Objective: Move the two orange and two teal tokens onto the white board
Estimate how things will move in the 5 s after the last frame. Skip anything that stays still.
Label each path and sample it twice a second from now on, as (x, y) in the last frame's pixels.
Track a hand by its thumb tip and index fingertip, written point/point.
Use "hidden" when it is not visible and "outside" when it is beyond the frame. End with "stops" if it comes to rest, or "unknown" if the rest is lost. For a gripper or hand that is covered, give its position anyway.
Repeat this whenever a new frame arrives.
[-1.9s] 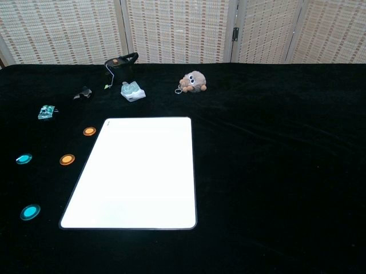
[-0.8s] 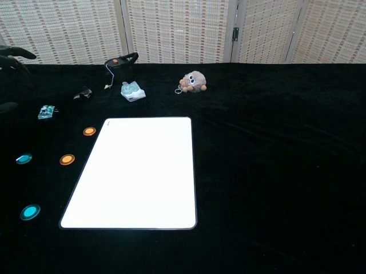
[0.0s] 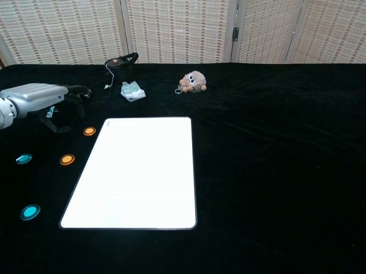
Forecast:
orange round token: (90, 131) (90, 131) (90, 131) (89, 131) (97, 128) (122, 139) (125, 140) stops
orange round token: (67, 160) (67, 160) (67, 160) (67, 160) (67, 160) (67, 160) (67, 160) (67, 160) (67, 160) (67, 159) (81, 146)
five-fingered robot hand: (70, 128)/(82, 117) (81, 134)/(92, 124) (85, 137)/(96, 126) (86, 137)/(95, 126) (95, 134)/(104, 124) (115, 141)/(129, 127) (90, 151)/(105, 137) (70, 161)/(85, 148) (62, 166)/(76, 154) (63, 165)/(74, 154) (76, 152)/(87, 141)

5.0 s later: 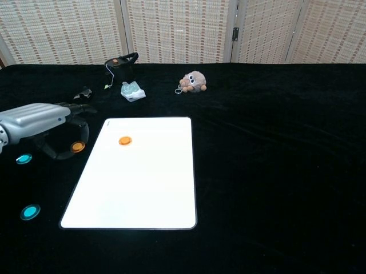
orange round token: (78, 147) (124, 135) (145, 136) (149, 141) stops
teal round token: (24, 159) (24, 159) (24, 159) (24, 159) (24, 159) (24, 159) (24, 159) (24, 159) (26, 159) (42, 154) (82, 156)
five-fingered robot hand: (73, 153)/(84, 142) (120, 140)/(130, 131) (141, 143)/(150, 133) (145, 143)/(158, 130) (103, 133)/(116, 121) (51, 151)/(64, 138) (25, 164)/(36, 150) (19, 166)/(30, 154) (20, 165)/(30, 154) (35, 160)/(45, 149) (76, 161)/(86, 150)

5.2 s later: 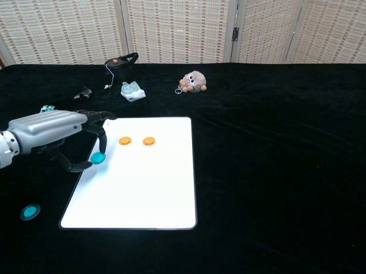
teal round token: (98, 158) (117, 162) (121, 167) stops
teal round token: (30, 212) (30, 212) (30, 212) (30, 212) (30, 212) (30, 213) (30, 213) (33, 209) (58, 181) (117, 158) (149, 161)
five-fingered robot hand: (91, 163)/(102, 152) (110, 167)/(121, 156) (100, 167)/(114, 156) (63, 179)/(79, 165) (28, 202)/(46, 186) (18, 217)/(37, 199) (21, 222)/(38, 205) (25, 217)/(40, 201) (51, 189)/(65, 174) (111, 165)/(124, 152) (143, 167)/(155, 156)

